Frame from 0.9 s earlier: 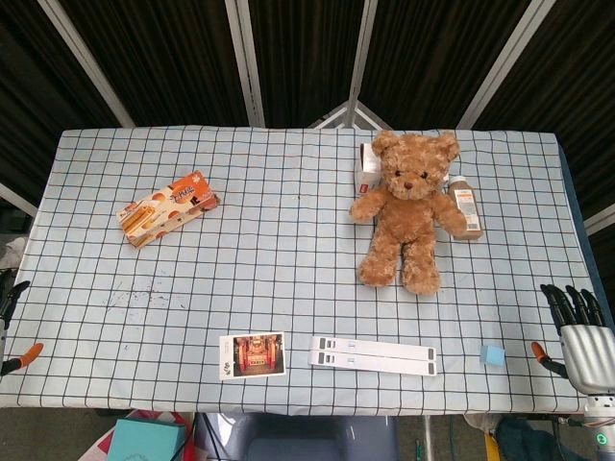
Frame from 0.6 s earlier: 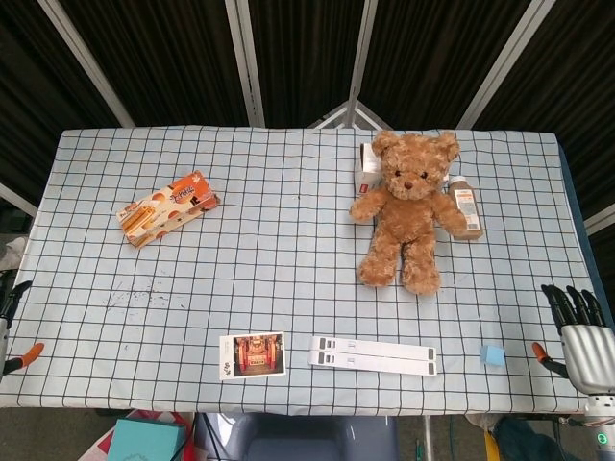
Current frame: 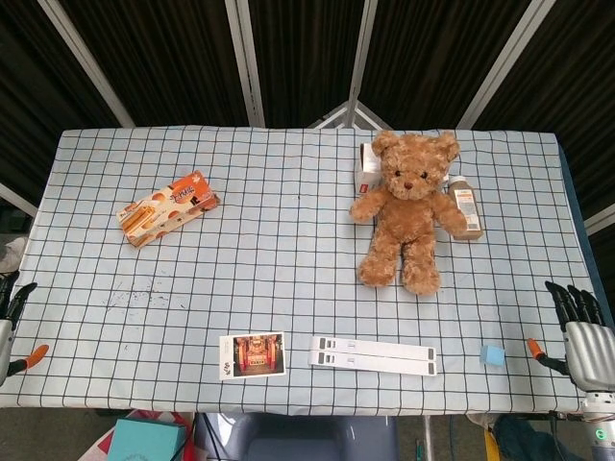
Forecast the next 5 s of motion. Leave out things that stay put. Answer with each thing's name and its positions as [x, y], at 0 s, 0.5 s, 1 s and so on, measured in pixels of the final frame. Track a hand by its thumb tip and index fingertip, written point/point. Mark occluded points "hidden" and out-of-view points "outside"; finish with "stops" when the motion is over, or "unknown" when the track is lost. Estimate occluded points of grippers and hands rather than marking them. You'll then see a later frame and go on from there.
right robot hand: [529, 340]/[546, 282] [493, 301]/[513, 254] [468, 251]/[488, 215] [452, 239]/[471, 209] [449, 228]/[461, 207] [447, 221]/[457, 206] [449, 222]/[459, 208] stops

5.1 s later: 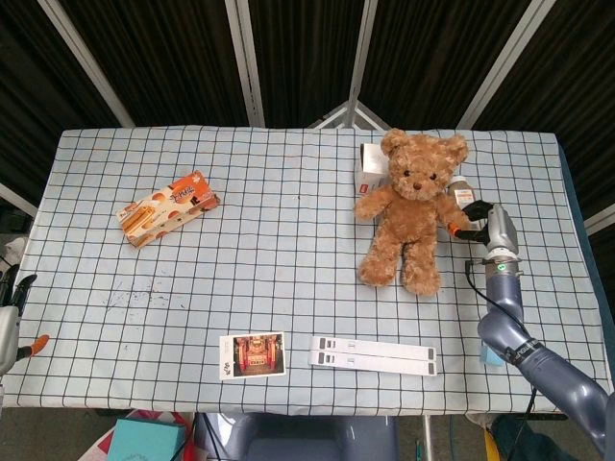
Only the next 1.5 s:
right robot hand: [450, 225]/[460, 210] [464, 239]/[482, 210] [506, 292]/[520, 250] [519, 334]/[527, 278]

